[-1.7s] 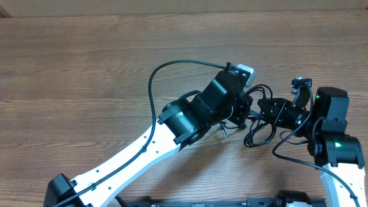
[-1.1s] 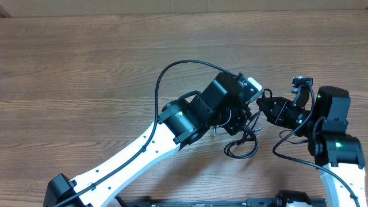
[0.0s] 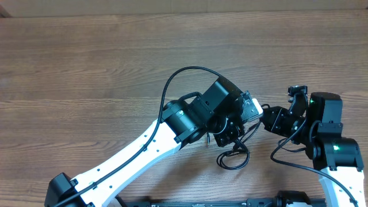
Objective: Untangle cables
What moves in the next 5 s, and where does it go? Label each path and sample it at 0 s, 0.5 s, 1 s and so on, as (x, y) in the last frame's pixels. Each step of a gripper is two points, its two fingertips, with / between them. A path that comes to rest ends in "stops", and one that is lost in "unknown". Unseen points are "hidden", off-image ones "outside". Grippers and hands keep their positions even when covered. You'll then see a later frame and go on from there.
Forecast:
tangled black cables: (237, 143) (237, 145) (235, 141) (232, 133) (235, 115) (247, 108) (254, 106) (254, 111) (246, 122) (239, 131) (240, 131)
robot's left gripper: (242, 130)/(242, 130) (241, 136)/(241, 136) (248, 142)/(248, 142) (244, 123)/(244, 123) (235, 91)/(236, 91) (246, 85)/(246, 85) (254, 82)/(255, 82) (253, 86)/(253, 86) (242, 103)/(242, 103) (234, 121)/(234, 121) (237, 118)/(237, 119)
robot's right gripper: (261, 112)/(261, 112) (264, 116)/(266, 116) (276, 107)/(291, 117) (274, 105)/(292, 117) (263, 96)/(277, 107) (261, 99)/(267, 103) (263, 100)/(265, 102) (264, 101)/(264, 101) (264, 101)/(264, 101) (266, 103)/(266, 103) (270, 104)/(270, 104)

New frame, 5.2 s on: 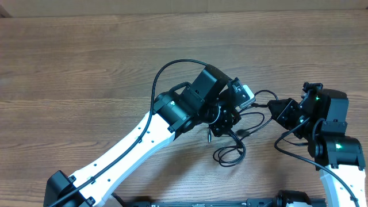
tangled black cables: (240, 131) (239, 128) (243, 118) (238, 101) (247, 97) (251, 97) (250, 101) (249, 114) (248, 123) (245, 129) (237, 136)
robot's left gripper: (239, 119)/(240, 119) (246, 112)/(246, 112) (246, 98)/(247, 98) (231, 74)/(231, 74) (244, 75)/(244, 75) (248, 75)/(248, 75) (245, 80)/(245, 80) (255, 103)/(255, 103) (246, 114)/(246, 115) (240, 121)/(240, 121) (231, 131)/(231, 131)
robot's right gripper: (269, 104)/(271, 105) (261, 97)/(280, 111) (259, 96)/(277, 110) (255, 95)/(273, 107) (258, 99)/(265, 103) (262, 101)/(262, 101) (257, 98)/(257, 98) (254, 99)/(254, 99) (259, 101)/(259, 101) (269, 104)/(269, 104) (275, 109)/(275, 109)

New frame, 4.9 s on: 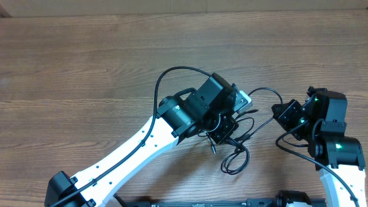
tangled black cables: (241, 133) (222, 147) (227, 130) (231, 112) (239, 110) (246, 109) (246, 106) (247, 106) (247, 105) (242, 106) (234, 109)
robot's left gripper: (234, 128)/(234, 128) (225, 137)/(225, 137) (234, 127)/(234, 127) (233, 90)/(233, 90) (241, 89)/(241, 89) (246, 87)/(246, 87) (252, 83)/(252, 83) (246, 84)/(246, 84) (245, 84)/(245, 84) (235, 87)/(235, 87) (213, 99)/(213, 99)
robot's right gripper: (274, 108)/(274, 108) (274, 109)/(274, 109) (264, 99)/(282, 119) (257, 101)/(277, 112) (246, 114)/(266, 108) (247, 121)/(260, 113) (250, 118)/(256, 115) (251, 117)/(255, 115) (253, 115)/(253, 115) (256, 109)/(257, 109) (257, 106)/(257, 106)

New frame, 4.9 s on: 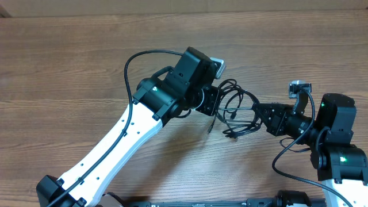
tangled black cables: (235, 109) (227, 109) (218, 108) (223, 108) (237, 108) (250, 108) (257, 104) (254, 100) (243, 99) (239, 99) (239, 101)
robot's left gripper: (217, 98)/(217, 98) (201, 96)/(201, 96) (202, 89)/(202, 89) (224, 82)/(224, 82) (244, 82)/(244, 82) (253, 81)/(253, 81) (262, 83)/(263, 83) (263, 82)/(263, 82) (245, 72)/(245, 72) (224, 77)/(225, 77) (217, 81)/(217, 81)
robot's right gripper: (256, 106)/(256, 106) (261, 105)/(261, 105) (259, 103)/(275, 109) (250, 108)/(267, 107) (247, 111)/(263, 107) (247, 111)/(262, 107) (248, 110)/(257, 106) (249, 107)/(249, 107) (248, 107)/(248, 107) (247, 107)/(247, 107) (247, 103)/(247, 103)

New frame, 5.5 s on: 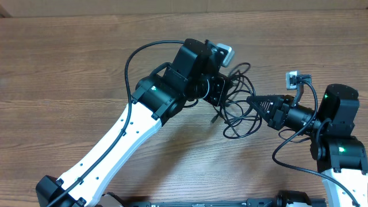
tangled black cables: (239, 103) (245, 109) (249, 113) (244, 113) (240, 106) (238, 98) (210, 101) (219, 99) (239, 88) (258, 98) (261, 98)
robot's left gripper: (233, 86)/(234, 86) (243, 93)/(243, 93) (248, 94)/(248, 95) (250, 95)/(250, 95) (224, 86)/(224, 86) (197, 78)/(197, 78) (183, 74)/(184, 74) (193, 70)/(194, 70) (229, 54)/(229, 54) (254, 63)/(254, 63) (269, 64)/(269, 64)
robot's right gripper: (249, 99)/(249, 99) (249, 99)/(249, 99) (249, 98)/(249, 98) (249, 100)/(249, 100) (263, 107)/(263, 107) (278, 111)/(278, 111) (273, 106)/(293, 117) (263, 98)/(285, 109) (244, 105)/(260, 102) (240, 107)/(253, 97) (241, 104)/(248, 100)

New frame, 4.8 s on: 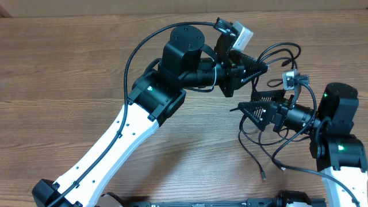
tangled black cables: (270, 103) (248, 90) (225, 77) (210, 81) (208, 87) (206, 107) (202, 107) (199, 107) stops
robot's left gripper: (266, 68)/(266, 68) (265, 47)/(265, 47) (211, 16)/(211, 16) (194, 19)/(195, 19) (193, 38)/(193, 38) (177, 61)/(193, 66) (158, 74)/(187, 81) (146, 88)/(176, 92) (128, 88)/(158, 84) (130, 80)/(159, 83) (134, 82)/(157, 85)
robot's right gripper: (241, 105)/(252, 95) (240, 110)/(247, 107) (241, 114)/(249, 110) (243, 112)/(256, 109) (248, 108)/(267, 107) (250, 104)/(270, 105) (250, 104)/(270, 105) (249, 104)/(270, 106) (249, 103)/(270, 105) (244, 105)/(264, 107) (219, 111)/(239, 102)

